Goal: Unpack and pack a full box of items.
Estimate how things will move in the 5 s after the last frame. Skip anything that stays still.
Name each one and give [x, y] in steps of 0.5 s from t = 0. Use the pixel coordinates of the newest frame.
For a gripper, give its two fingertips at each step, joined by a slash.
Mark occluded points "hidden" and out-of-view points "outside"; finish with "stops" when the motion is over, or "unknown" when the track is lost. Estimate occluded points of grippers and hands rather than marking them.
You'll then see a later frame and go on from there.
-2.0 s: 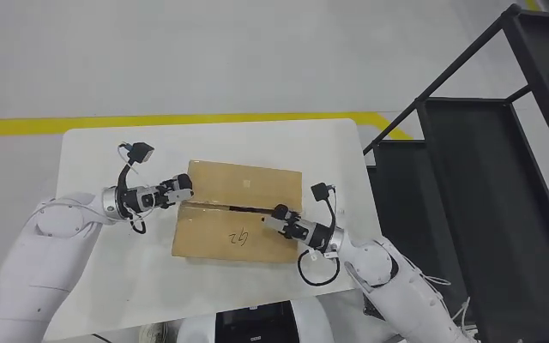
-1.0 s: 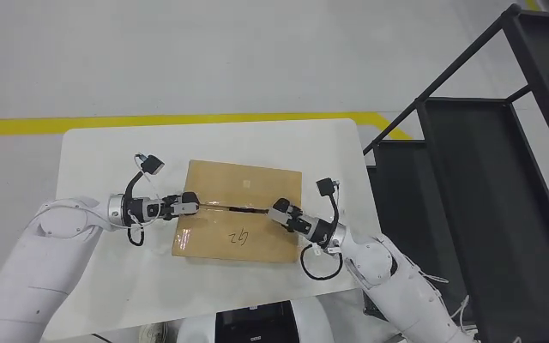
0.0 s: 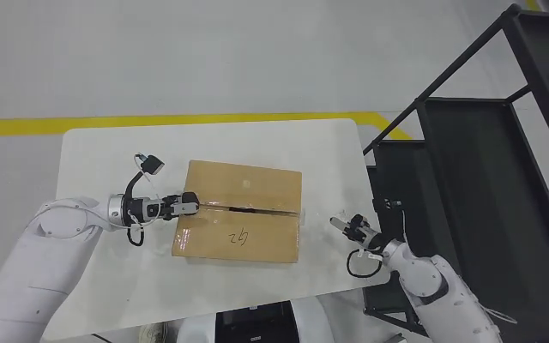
clear tape strip: [340, 217] [340, 217] [340, 217] [340, 216] [343, 211] [343, 208] [328, 212] [310, 215] [279, 208] [249, 201] [236, 196]
robot's right gripper: [329, 220]/[353, 221] [331, 216]/[354, 218] [335, 215]/[351, 217] [334, 213]/[348, 214] [341, 215]/[342, 215] [349, 200]/[349, 200] [338, 216]/[338, 216] [300, 210]/[300, 210] [262, 208]/[262, 208] [242, 199]/[242, 199] [235, 187]/[235, 187]

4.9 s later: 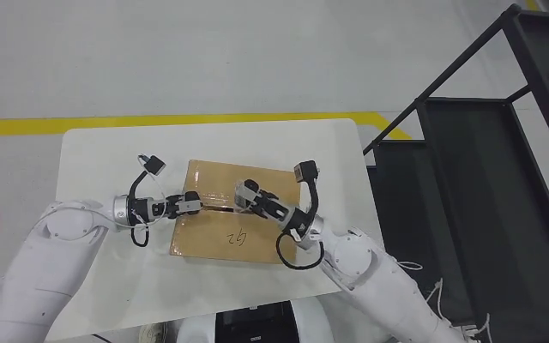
clear tape strip: [238, 196] [231, 193] [225, 193] [220, 198] [219, 201] [221, 203] [222, 204] [225, 206] [229, 209] stops
robot's left gripper: [197, 203]/[201, 205] [197, 204]/[199, 206] [196, 205]/[198, 207] [194, 205]/[195, 207] [192, 204]/[192, 207] [187, 194]/[182, 200] [165, 192]/[154, 198] [165, 194]/[152, 202] [181, 199]/[167, 216] [182, 201]/[170, 215] [168, 200]/[153, 215]
robot's right gripper: [237, 188]/[237, 188] [230, 184]/[230, 184] [223, 184]/[224, 184] [220, 189]/[220, 189] [220, 197]/[220, 197] [218, 198]/[218, 198] [213, 203]/[222, 200] [209, 223]/[232, 201] [242, 225]/[257, 212] [263, 215]/[274, 211] [217, 217]/[236, 214]

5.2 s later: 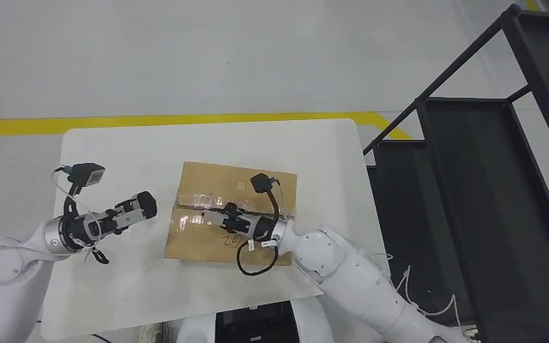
robot's left gripper: [159, 201]/[142, 215] [143, 203]/[123, 219] [132, 207]/[110, 223] [121, 212]/[98, 228] [147, 211]/[125, 229] [165, 206]/[161, 218] [169, 193]/[161, 211] [175, 189]/[174, 197] [173, 190]/[171, 199] [160, 189]/[137, 216] [123, 174]/[78, 194]
robot's right gripper: [204, 215]/[225, 212] [173, 207]/[200, 206] [154, 205]/[184, 203] [141, 208]/[173, 204] [185, 208]/[204, 197] [280, 216]/[275, 197] [293, 221]/[285, 200] [293, 221]/[286, 201] [292, 221]/[286, 201] [333, 216]/[318, 188] [397, 200]/[377, 182]

